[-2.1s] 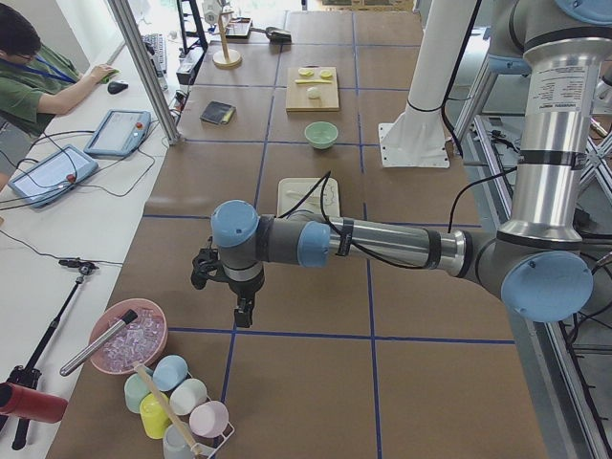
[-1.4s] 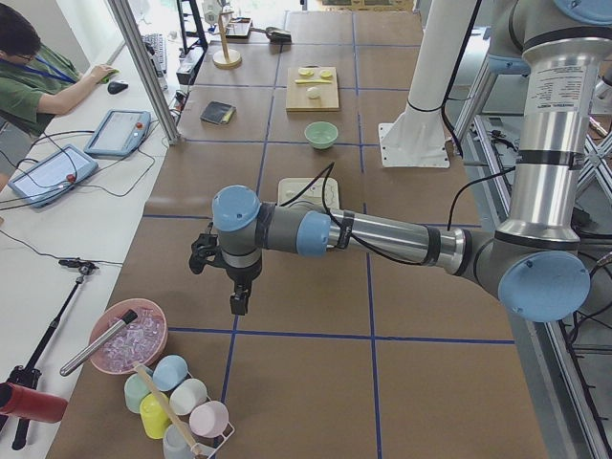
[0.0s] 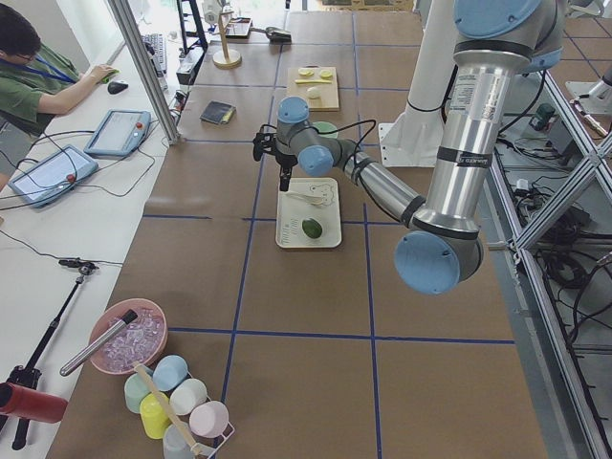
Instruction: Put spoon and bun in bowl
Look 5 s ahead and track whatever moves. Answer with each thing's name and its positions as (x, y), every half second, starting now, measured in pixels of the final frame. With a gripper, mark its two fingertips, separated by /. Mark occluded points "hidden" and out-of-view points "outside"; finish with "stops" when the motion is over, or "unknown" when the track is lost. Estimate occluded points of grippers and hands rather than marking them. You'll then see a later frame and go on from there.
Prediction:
white spoon: (307, 198) (307, 198) (307, 198) (307, 198) (307, 197) (307, 196) (306, 184) (304, 169) (303, 154) (302, 138) (305, 134)
robot's left gripper: (283, 191)/(286, 169) (292, 190)/(293, 170) (298, 198)/(299, 180) (301, 202)/(302, 186) (301, 202)/(302, 189) (301, 199)/(302, 194) (301, 194)/(301, 191) (299, 179)/(299, 176) (295, 155)/(295, 151) (295, 141)/(294, 137) (303, 130)/(302, 127)
robot's right gripper: (289, 8)/(290, 2) (286, 14)/(288, 9) (287, 19)/(290, 14) (289, 24)/(292, 19) (288, 28)/(291, 23) (289, 30)/(292, 25) (289, 35)/(292, 29) (290, 47)/(293, 41) (294, 70)/(297, 63) (301, 84)/(303, 75) (306, 90)/(308, 81)

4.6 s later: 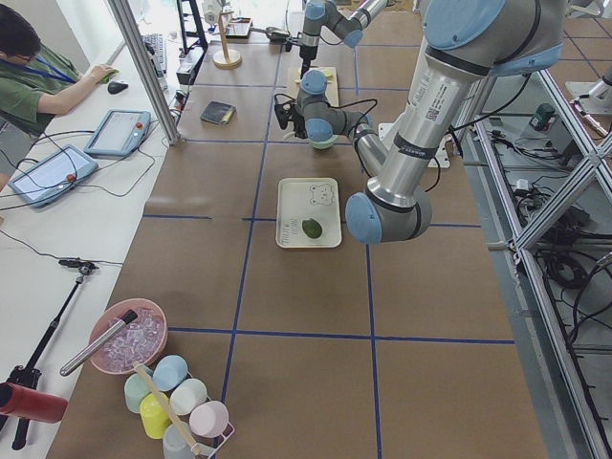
robot's left gripper: (297, 136)/(296, 132) (304, 130)/(303, 126) (306, 132)/(304, 129) (309, 132)/(308, 129) (311, 134)/(307, 126) (309, 136)/(303, 116) (289, 148)/(289, 128) (268, 175)/(272, 156) (251, 201)/(260, 183) (231, 236)/(247, 217) (215, 284)/(235, 261)
robot's right gripper: (302, 86)/(305, 77) (308, 92)/(310, 83) (312, 94)/(313, 86) (313, 92)/(313, 91) (313, 89)/(313, 88) (309, 87)/(309, 86) (312, 105)/(312, 105) (324, 121)/(324, 120) (321, 120)/(322, 115) (318, 117)/(319, 111) (310, 102)/(312, 95)

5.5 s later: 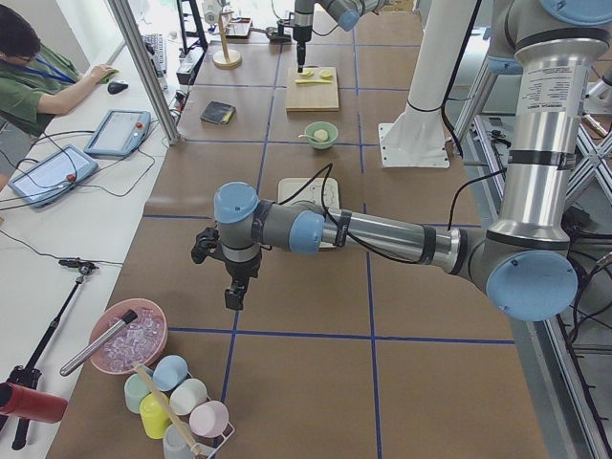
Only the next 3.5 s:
robot's left gripper: (238, 306)/(253, 277) (246, 322)/(256, 289) (256, 335)/(263, 301) stops
robot's right gripper: (301, 74)/(300, 64) (294, 40)/(291, 31) (295, 14)/(292, 7) (299, 6)/outside stops

